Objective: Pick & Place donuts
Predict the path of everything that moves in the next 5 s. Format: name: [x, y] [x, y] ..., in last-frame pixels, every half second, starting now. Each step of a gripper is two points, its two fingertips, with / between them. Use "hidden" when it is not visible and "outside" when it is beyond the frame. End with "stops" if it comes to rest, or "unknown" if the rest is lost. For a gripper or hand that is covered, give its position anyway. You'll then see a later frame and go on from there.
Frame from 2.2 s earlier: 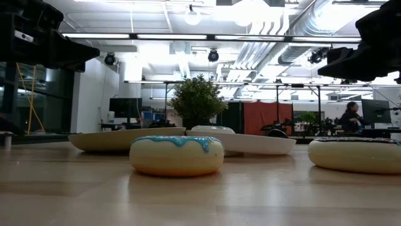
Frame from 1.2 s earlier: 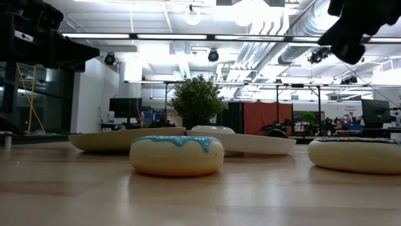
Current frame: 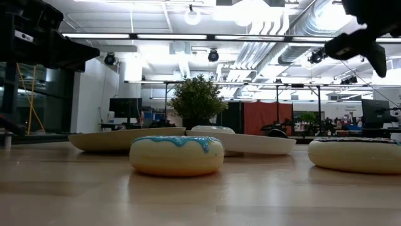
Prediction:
robot's right gripper: outside/[388, 76] [389, 98]/[368, 103] outside/[399, 121] outside/[379, 134] outside/[383, 149] outside/[379, 165] outside/[361, 161] outside/[368, 163] [400, 167]/[368, 163] [394, 163]/[367, 160] [387, 159]/[361, 158]

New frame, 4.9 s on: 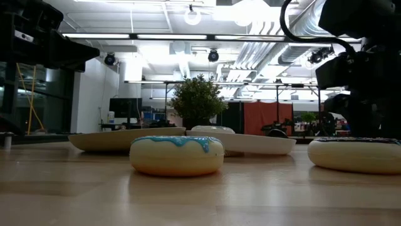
small pale donut: hidden [344, 121] [285, 69] [225, 46] [187, 60] [174, 79] [160, 98] hidden hidden hidden hidden
robot's right gripper: [388, 160]/[362, 158] [363, 131]/[342, 135] [282, 64]/[275, 76] [219, 42]/[218, 53] [179, 62]/[182, 70] [153, 86]/[159, 90] [150, 105]/[156, 108] [149, 118]/[156, 120] [149, 133]/[156, 133] [146, 137]/[154, 137] [144, 136]/[153, 137]

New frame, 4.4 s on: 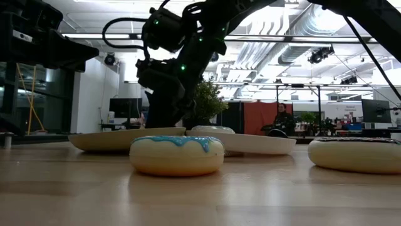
robot's right gripper: [146, 136]/[154, 137] [144, 136]/[153, 137] [143, 134]/[154, 134] [148, 107]/[158, 111] [152, 61]/[159, 76] [163, 2]/[157, 29] outside/[188, 4] [248, 3]/[195, 27] [246, 71]/[192, 80] [231, 115]/[182, 114] [223, 131]/[177, 127]

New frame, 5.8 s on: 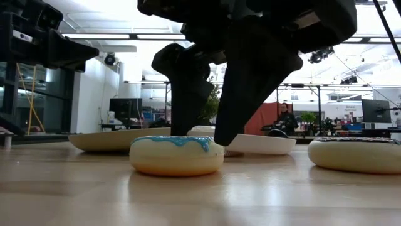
blue frosted donut: [177, 156] [176, 156] [176, 156] [175, 156] [175, 156] [176, 155] [174, 112] [186, 82] [215, 94] [238, 106] [262, 119]
robot's right gripper: [218, 140]/[176, 136] [216, 154]/[176, 149] [211, 179]/[172, 167] [201, 180]/[167, 167] [193, 177]/[169, 168] [188, 173]/[171, 167] [169, 108]/[158, 110] [184, 79]/[180, 85] [210, 99]/[211, 103] [234, 108]/[238, 112] [257, 124]/[257, 128]

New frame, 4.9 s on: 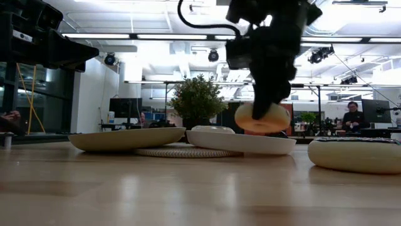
blue frosted donut: [263, 118] [257, 123] [260, 131] [258, 132] [256, 133] stops
robot's right gripper: [253, 119]/[255, 124] [257, 130]/[251, 131] [266, 139]/[255, 137] [267, 142]/[251, 139] [265, 141]/[251, 139] [265, 128]/[253, 129] [265, 112]/[255, 115] [299, 84]/[295, 93] [357, 50]/[337, 64] outside/[390, 50] outside

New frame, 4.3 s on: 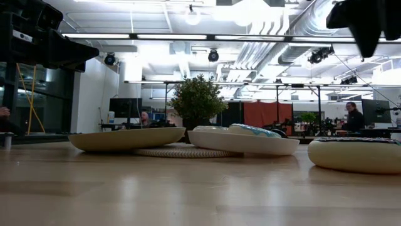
chocolate frosted donut: [358, 156] [358, 156] [358, 156] [358, 156] [358, 156] [358, 156] [358, 156] [358, 156] [359, 156] [362, 154] [349, 142]
robot's right gripper: [393, 40]/[368, 56] outside outside [364, 99]/[373, 109] [351, 128]/[359, 134] [353, 140]/[360, 144] [359, 152]/[365, 154] [357, 164]/[364, 166] [357, 165]/[364, 167] [363, 166]/[368, 167] [353, 141]/[358, 146]

